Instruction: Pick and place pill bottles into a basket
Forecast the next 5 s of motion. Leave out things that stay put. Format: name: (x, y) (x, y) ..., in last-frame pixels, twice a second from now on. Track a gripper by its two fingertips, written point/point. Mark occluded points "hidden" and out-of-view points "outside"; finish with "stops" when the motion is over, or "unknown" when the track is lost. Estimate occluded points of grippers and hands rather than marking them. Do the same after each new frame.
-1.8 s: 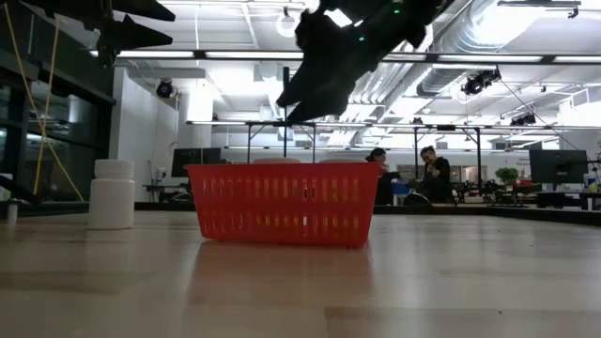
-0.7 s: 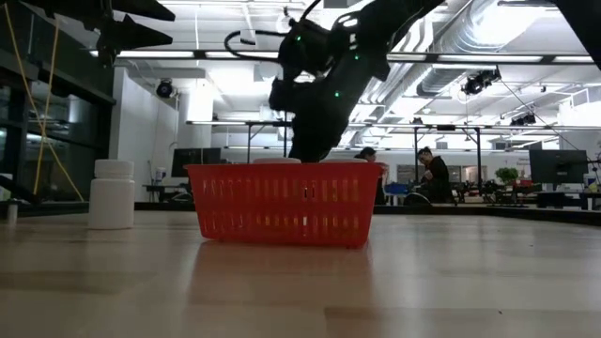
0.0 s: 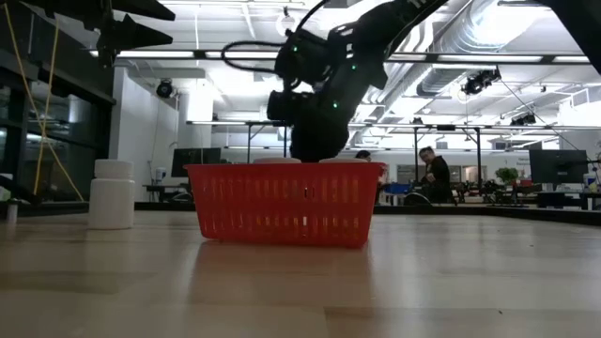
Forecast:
amber pill bottle with white cap: hidden hidden hidden hidden hidden (249, 113) (240, 117) (232, 122) (247, 138) (251, 152) (253, 172)
amber pill bottle with white cap: (277, 197) (277, 197) (277, 197) (277, 197) (277, 197) (277, 197) (277, 197) (277, 197) (284, 207) (288, 213) (289, 212)
robot's right gripper: (280, 196)/(281, 196) (280, 201)/(282, 201) (279, 201)/(284, 201) (278, 200)/(284, 202) (268, 189)/(276, 193) (230, 83)/(238, 99) (221, 66)/(235, 85) (213, 119)/(232, 130) (219, 129)/(237, 140) (234, 145)/(250, 150) (237, 165)/(252, 167)

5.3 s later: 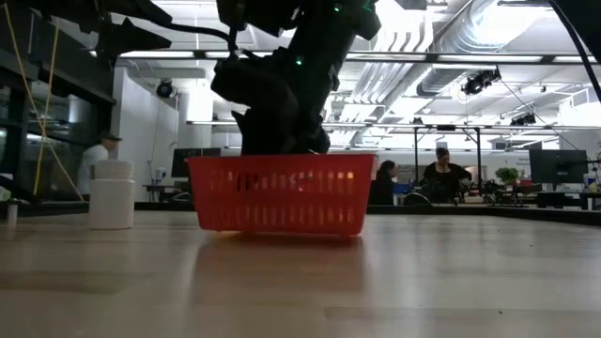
robot's right gripper: (239, 195)/(255, 196) (232, 193)/(253, 197) (210, 148)/(236, 162) outside outside (276, 81)/(285, 94) (280, 119)/(289, 124) (275, 152)/(282, 151) (283, 174)/(288, 168) (290, 192)/(290, 184) (289, 195)/(289, 188)

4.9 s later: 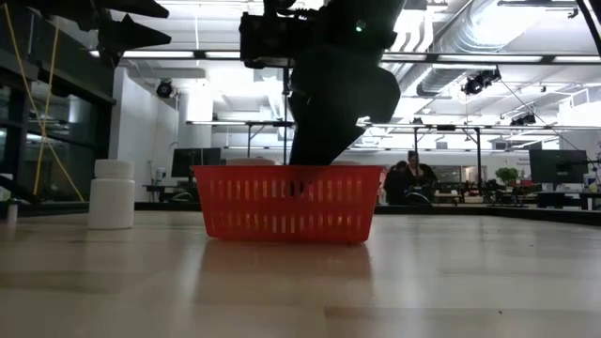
red plastic basket: (288, 203) (288, 203) (283, 203) (278, 203) stops
amber pill bottle with white cap: (251, 197) (248, 195) (239, 195) (232, 194) (235, 195) stops
amber pill bottle with white cap: (295, 216) (295, 216) (287, 202) (281, 191) (285, 192) stops
robot's left gripper: (172, 42)/(169, 14) (172, 42)/(169, 14) (172, 42)/(169, 14) (172, 41)/(169, 14) (172, 41)/(169, 14) (172, 41)/(169, 14) (172, 41)/(169, 14) (172, 42)/(169, 14) (175, 49)/(173, 24) (211, 93)/(218, 65) (229, 126)/(241, 106)
robot's right gripper: (289, 196)/(289, 188) (289, 193)/(290, 190) (291, 192)/(291, 191) (279, 147)/(280, 147) (279, 120)/(279, 121) (280, 99)/(280, 99) (255, 90)/(260, 96) outside (396, 16)/(397, 31) (404, 47)/(411, 69) (403, 54)/(410, 75)

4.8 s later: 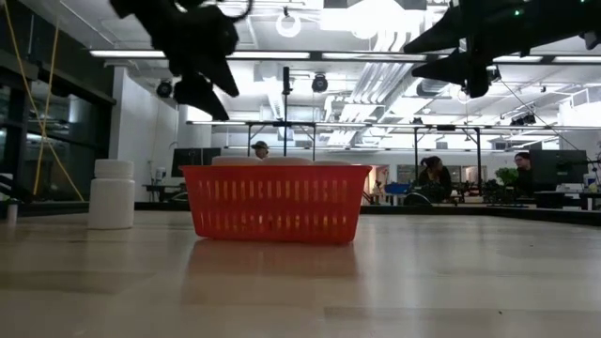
robot's left gripper: (227, 120)/(238, 96) (230, 141)/(248, 125) (218, 165)/(241, 156) (231, 162)/(251, 152) (235, 161)/(253, 150) (226, 170)/(244, 162) (219, 185)/(236, 180) (216, 192)/(232, 188) (217, 192)/(232, 189) (219, 191)/(229, 189) (217, 185)/(227, 181)
robot's right gripper: (403, 51)/(410, 72) (403, 58)/(411, 78) (404, 61)/(411, 81) (404, 61)/(411, 81) (404, 62)/(411, 81) (405, 68)/(413, 86) (406, 70)/(413, 88) stops

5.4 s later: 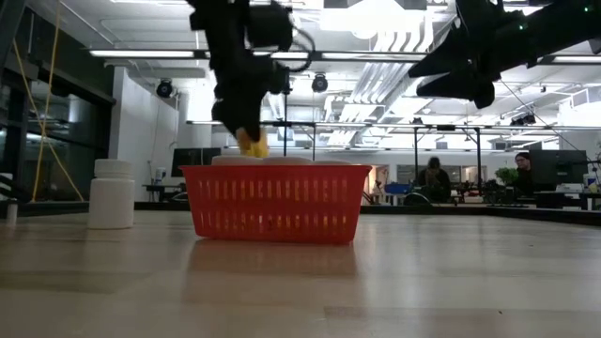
amber pill bottle with white cap: (252, 144) (273, 106) (269, 100) (264, 115) (262, 153) (260, 191) (260, 199) stops
robot's left gripper: (248, 147)/(258, 139) (267, 109)/(274, 90) (264, 102)/(267, 80) (258, 116)/(261, 96) (256, 126)/(257, 115) (234, 124)/(232, 116) (189, 88)/(182, 70) (119, 148)/(102, 136) (132, 165)/(118, 154) (134, 185)/(119, 178) (137, 184)/(122, 179)
robot's right gripper: (407, 76)/(415, 92) (406, 79)/(415, 96) (406, 80)/(416, 96) (407, 81)/(416, 97) (408, 84)/(417, 100) (408, 85)/(417, 101) (409, 86)/(417, 102) stops

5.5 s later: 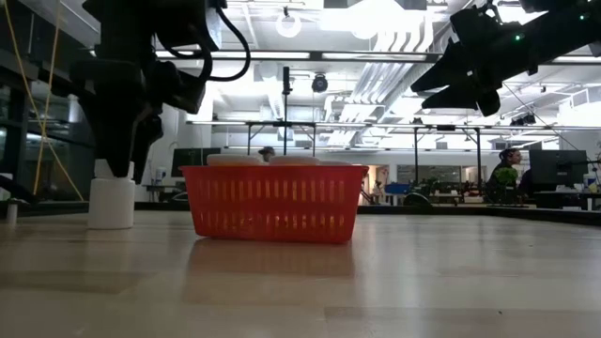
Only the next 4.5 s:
white pill bottle: (112, 194) (112, 194) (112, 194) (113, 192) (204, 104) (244, 112) (285, 119) (282, 136) (280, 152) (279, 162)
robot's left gripper: (140, 184)/(127, 179) (135, 184)/(121, 178) (127, 184)/(113, 178) (129, 179)/(115, 174) (207, 101)/(202, 85) (264, 80)/(263, 63) (283, 114)/(282, 101) (280, 133)/(278, 123) (281, 141)/(278, 131) (280, 160)/(277, 153)

